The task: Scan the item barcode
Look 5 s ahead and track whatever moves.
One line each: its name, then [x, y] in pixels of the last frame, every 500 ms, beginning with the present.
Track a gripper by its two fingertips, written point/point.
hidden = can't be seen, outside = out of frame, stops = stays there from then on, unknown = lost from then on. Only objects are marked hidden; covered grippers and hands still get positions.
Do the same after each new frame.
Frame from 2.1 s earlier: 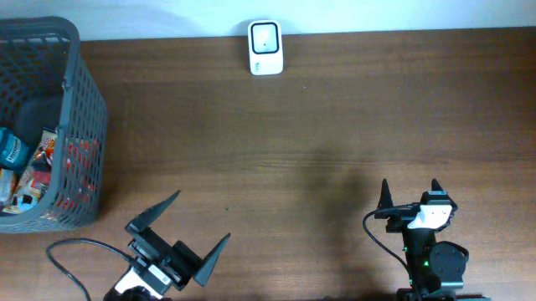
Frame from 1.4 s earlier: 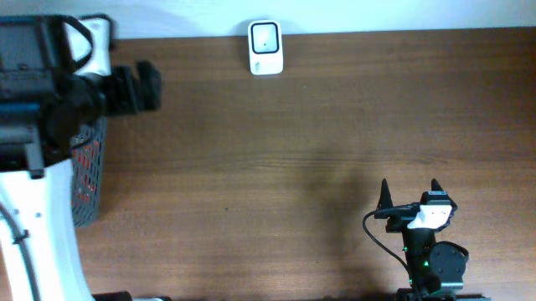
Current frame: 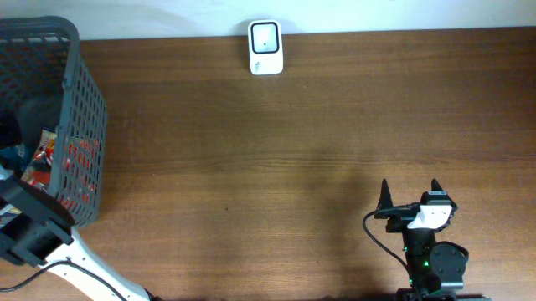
teal mouthwash bottle: [12, 150] [139, 93] [265, 64] [340, 114] stops
small black and red packet: [42, 164] [42, 164] [42, 164] [42, 164] [42, 164] hidden [42, 164] [79, 124] [125, 75] [242, 87] [282, 112]
robot's left gripper: [10, 147]/[24, 142] outside [263, 63]/[277, 65] [331, 103]/[362, 119] [230, 54]/[275, 61] [49, 114]/[102, 94] [0, 175]/[36, 142] [62, 172]/[64, 170] [4, 46]/[4, 45] [267, 69]/[268, 69] [273, 106]/[296, 103]

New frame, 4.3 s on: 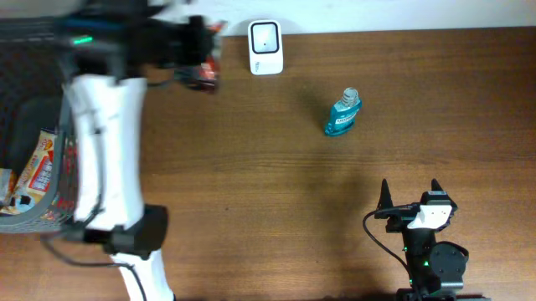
small black and red packet: [204, 59] [281, 114] [283, 110] stops
red snack bag: [70, 173] [70, 173] [70, 173] [70, 173] [70, 173] [58, 153] [42, 129] [26, 105] [177, 112] [283, 135] [286, 136]
robot's left gripper: [208, 43]/[208, 43] [274, 102]/[281, 100] [184, 100]/[235, 95] [57, 167]/[111, 137] outside/[30, 142] [2, 173]/[31, 141] [64, 190]/[89, 171] [35, 118]/[36, 117] [216, 56]/[217, 56] [278, 127]/[291, 123] [152, 118]/[199, 105]

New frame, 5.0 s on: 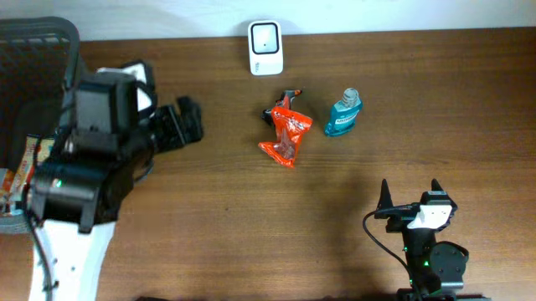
red snack bag: [286, 136] [286, 136] [286, 136] [286, 136] [286, 136] [286, 136] [286, 136] [301, 134] [306, 136] stops
yellow snack bag: [36, 175] [36, 175] [36, 175] [36, 175] [36, 175] [20, 82] [170, 82] [253, 149] stops
robot's left gripper: [152, 118]/[199, 105] [176, 154]/[218, 142] outside [27, 179]/[60, 165] [60, 188]/[60, 188] [11, 64]/[11, 64] [182, 100]/[182, 100] [251, 146]/[269, 143] [103, 116]/[154, 97] outside outside/[27, 161]

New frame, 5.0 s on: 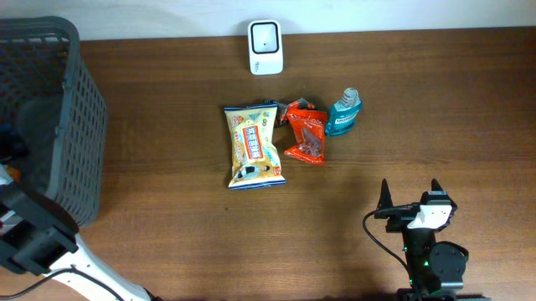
small orange pack: [8, 182] hidden hidden hidden [224, 109] [286, 135] stops
robot's left gripper: outside/[27, 161] [5, 188]/[35, 176] [14, 179]/[16, 178] [28, 94]/[28, 94] [228, 120]/[228, 120] [233, 115]/[264, 114] [94, 171]/[94, 171] [78, 167]/[78, 167] [211, 135]/[251, 134] [163, 137]/[205, 130] [164, 138]/[206, 130]
robot's right gripper: [386, 180]/[431, 179] [386, 180]/[431, 179] [386, 180]/[431, 179] [386, 180]/[431, 179] [386, 180]/[431, 179] [386, 180]/[431, 179] [386, 180]/[431, 179] [386, 180]/[431, 179] [386, 179]/[431, 178] [363, 164]/[398, 135] [345, 98]/[373, 95]

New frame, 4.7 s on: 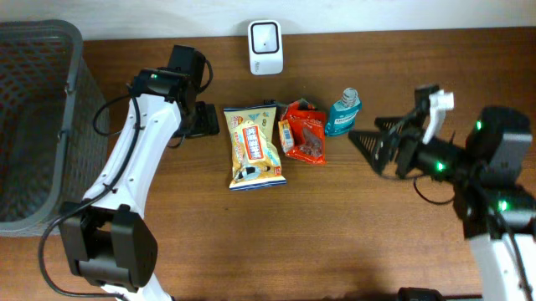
teal mouthwash bottle: [343, 113] [343, 113] [333, 104] [280, 59] [264, 34] [296, 38] [392, 89] [489, 140] [502, 160] [505, 159] [518, 157]
robot's right gripper: [351, 134]/[375, 120] [334, 102]/[362, 93] [341, 95]/[351, 93] [297, 40]/[301, 45] [292, 45]/[291, 51] [304, 25]/[303, 30] outside outside [508, 121]/[531, 143] [495, 147]/[513, 163] outside

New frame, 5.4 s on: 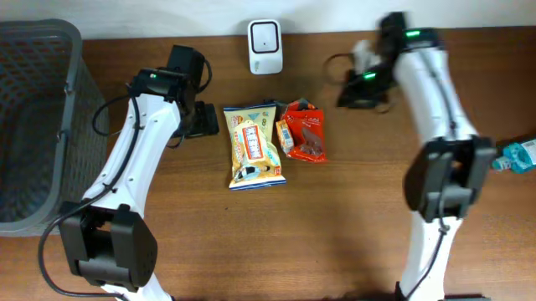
red snack bag: [307, 136] [307, 147] [324, 155] [322, 153] [309, 110] [289, 88] [282, 76] [272, 10] [279, 17] [323, 62] [328, 69]
small orange pack: [285, 135] [276, 139] stops
robot's right gripper: [343, 103]/[351, 104] [333, 142]/[335, 143] [340, 142]/[343, 143] [315, 160]/[339, 157] [311, 99]/[312, 99] [280, 43]/[290, 44] [284, 83]/[287, 82] [281, 6]/[281, 6] [294, 16]/[295, 16] [373, 29]/[401, 39] [347, 72]/[348, 72]

